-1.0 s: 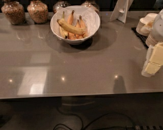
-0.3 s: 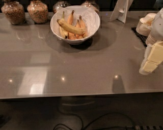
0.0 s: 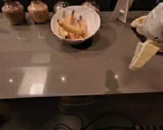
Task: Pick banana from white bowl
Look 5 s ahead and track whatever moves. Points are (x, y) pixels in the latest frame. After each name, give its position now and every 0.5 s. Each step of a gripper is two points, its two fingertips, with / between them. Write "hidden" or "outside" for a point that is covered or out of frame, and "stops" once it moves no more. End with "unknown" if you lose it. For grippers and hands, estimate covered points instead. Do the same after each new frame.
robot gripper with cream fingers: (132, 68)/(132, 25) (113, 53)/(115, 11) (102, 43)/(105, 1) (98, 39)/(101, 1) (94, 36)/(97, 2) (85, 31)/(86, 9) (79, 30)/(79, 18) (75, 35)/(76, 21) (73, 38)/(74, 22) (73, 38)/(73, 24) (73, 36)/(74, 25)

